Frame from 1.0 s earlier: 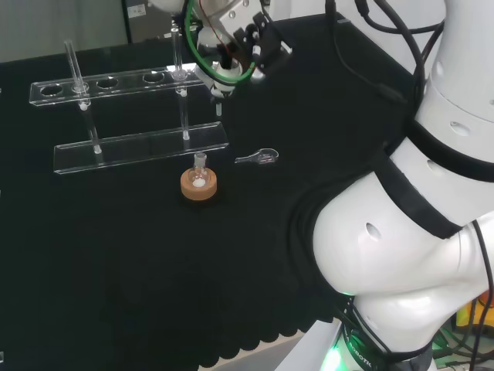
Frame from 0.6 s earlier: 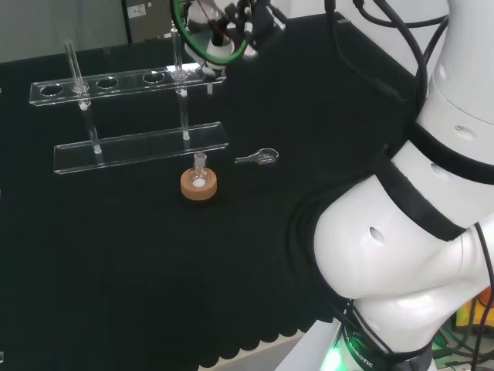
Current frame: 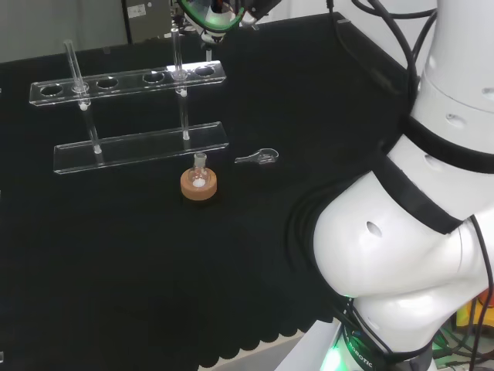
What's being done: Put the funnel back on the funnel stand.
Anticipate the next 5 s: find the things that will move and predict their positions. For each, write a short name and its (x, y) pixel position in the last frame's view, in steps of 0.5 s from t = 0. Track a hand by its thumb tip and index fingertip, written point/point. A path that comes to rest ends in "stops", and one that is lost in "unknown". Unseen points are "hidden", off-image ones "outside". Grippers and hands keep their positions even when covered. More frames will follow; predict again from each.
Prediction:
clear plastic funnel: (208, 28) (218, 22) (215, 29) (209, 31) (206, 34) (207, 37) (204, 38) (203, 39) (202, 45) (204, 56) (204, 65)
robot hand: (207, 44)/(208, 20) (217, 36)/(218, 13) (214, 43)/(214, 19) (208, 46)/(209, 22) (205, 49)/(206, 25) (207, 53)/(207, 28) (204, 53)/(205, 28) (203, 54)/(203, 30) (202, 60)/(202, 36) (206, 67)/(203, 41) (207, 67)/(199, 38)

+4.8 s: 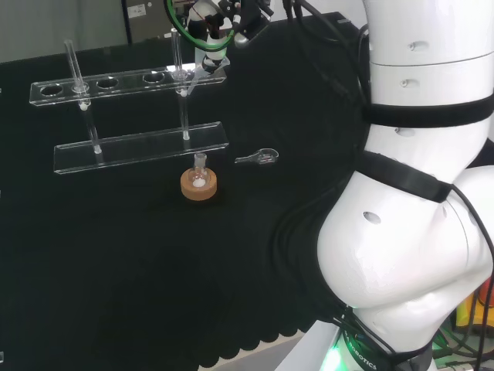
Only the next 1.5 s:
robot hand: (208, 70)/(201, 41) (206, 64)/(198, 34) (209, 44)/(198, 22) (211, 29)/(198, 12)

